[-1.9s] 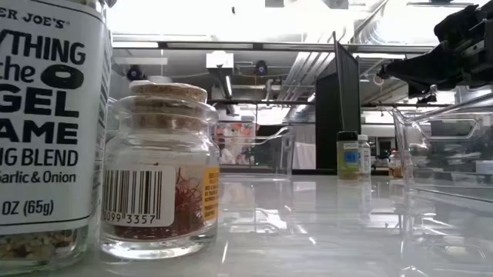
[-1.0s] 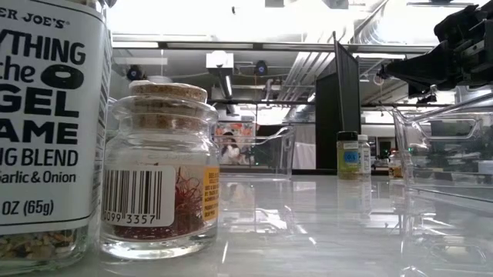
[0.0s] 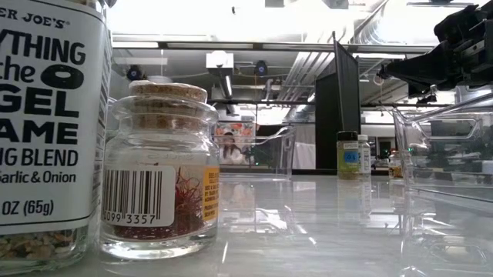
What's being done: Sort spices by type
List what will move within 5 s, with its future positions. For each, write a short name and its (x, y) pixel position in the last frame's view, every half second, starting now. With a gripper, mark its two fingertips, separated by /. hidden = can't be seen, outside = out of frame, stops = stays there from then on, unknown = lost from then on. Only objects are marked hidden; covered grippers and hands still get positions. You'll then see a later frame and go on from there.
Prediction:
robot's left gripper: (91, 56)/(91, 56) (91, 56)/(91, 56) (91, 56)/(91, 56) (91, 56)/(91, 56) (92, 56)/(91, 56) (92, 56)/(91, 56) (92, 56)/(91, 56) outside outside (114, 40)/(124, 26) (86, 86)/(100, 87)
robot's right gripper: (386, 70)/(386, 70) (386, 70)/(386, 70) (386, 70)/(386, 70) (386, 70)/(386, 70) (386, 70)/(386, 70) (386, 70)/(386, 70) (386, 70)/(386, 70) (386, 70)/(386, 70) (386, 70)/(386, 70) (380, 68)/(380, 68) (393, 3)/(393, 3)

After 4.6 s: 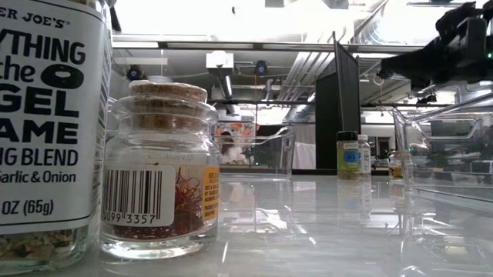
robot's left gripper: (106, 53)/(118, 42) (87, 94)/(100, 94) (85, 115)/(98, 115) (87, 115)/(98, 116) (85, 121)/(96, 123) (81, 126)/(93, 129) (84, 133)/(95, 135) (70, 123)/(75, 124) (85, 20)/(88, 2) (29, 2)/outside (20, 84)/outside
robot's right gripper: (381, 58)/(381, 58) outside (335, 8)/(335, 8) (334, 11)/(335, 13) (329, 11)/(333, 20) stops

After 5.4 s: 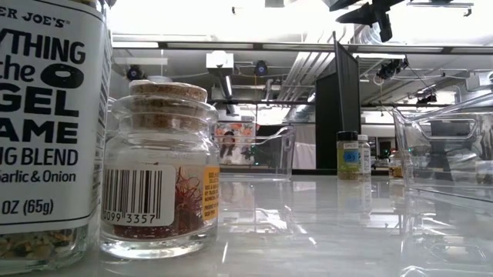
black-capped spice jar with blue and green label: (348, 155) (348, 155) (348, 155) (348, 155) (341, 144) (323, 117) (306, 89) (249, 32) (163, 15) (116, 74) (106, 101)
robot's left gripper: (44, 92)/outside (38, 65)/outside (144, 16)/outside outside outside outside outside outside (142, 13)/outside (128, 1)/outside (126, 1)/outside
robot's right gripper: (328, 12)/(332, 21) (326, 6)/(329, 16) (335, 62)/(348, 69) (338, 126)/(354, 128) (339, 134)/(356, 135) (343, 147)/(359, 147) (342, 132)/(355, 131) outside/(256, 10) outside/(176, 0) (122, 53)/(145, 76) (103, 63)/(127, 83)

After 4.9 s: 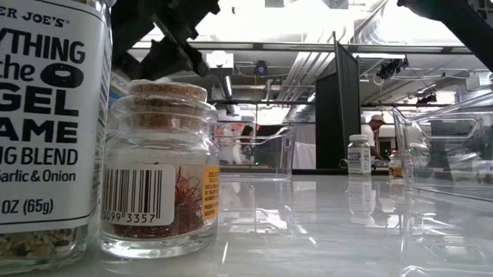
black-capped spice jar with blue and green label: (106, 99) (105, 110) (104, 121) (107, 127) stops
robot's left gripper: (126, 1)/outside (126, 2)/outside (126, 2)/outside (126, 2)/outside (124, 41)/(128, 21) (108, 109)/(118, 107) (119, 145)/(125, 150) (116, 161)/(116, 167) (127, 137)/(128, 139) (208, 106)/(213, 105) (201, 155)/(202, 157)
robot's right gripper: (103, 63)/(128, 83) (112, 71)/(134, 89) (110, 69)/(136, 90) (133, 28)/(153, 51) (263, 58)/(269, 64) (351, 49)/(367, 55) (321, 45)/(340, 65) (317, 43)/(335, 63) (314, 38)/(332, 60) (295, 25)/(312, 49) (291, 25)/(309, 49)

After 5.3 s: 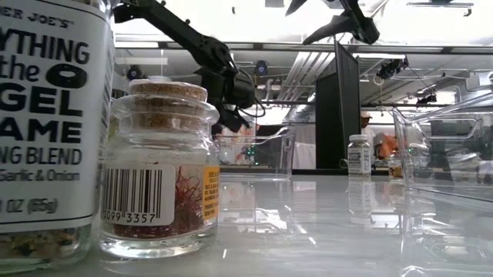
small corked saffron jar: (397, 165) (397, 165) (397, 165) (397, 165) (397, 165) (397, 165) (380, 145) (295, 80) (233, 125) (226, 154) (225, 163)
robot's left gripper: (199, 158)/(200, 162) (212, 123)/(215, 124) (202, 45)/(210, 33) (177, 13)/outside (190, 18)/(193, 1) (197, 20)/(201, 2) (196, 13)/outside outside outside stops
robot's right gripper: (286, 18)/(303, 43) (277, 11)/(293, 35) (331, 86)/(349, 90) (384, 134)/(408, 136) (385, 151)/(410, 149) (388, 167)/(411, 163) (391, 153)/(407, 149) (275, 75)/(286, 83) (224, 128)/(236, 132) (219, 149)/(232, 152) (215, 147)/(232, 151)

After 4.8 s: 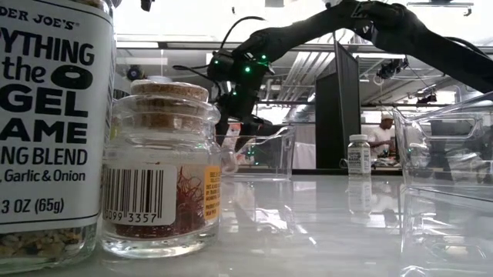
small corked saffron jar: (227, 161) (223, 165) (228, 165) (236, 164) (243, 164) (248, 165) (251, 165) (250, 165) (248, 165) (248, 165) (248, 153)
clear plastic bin: (243, 152) (243, 152) (243, 152) (243, 152) (244, 152) (247, 153) (249, 153) (249, 153) (249, 153) (249, 153) (255, 153)
robot's right gripper: (217, 149)/(234, 152) (216, 134)/(232, 138) (220, 153)/(234, 157) (225, 161)/(239, 164) (235, 166)/(249, 167) (246, 178)/(261, 178) (244, 162)/(252, 162) (238, 146)/(241, 146) (231, 158)/(252, 159) (236, 176)/(258, 174) (240, 157)/(252, 157)

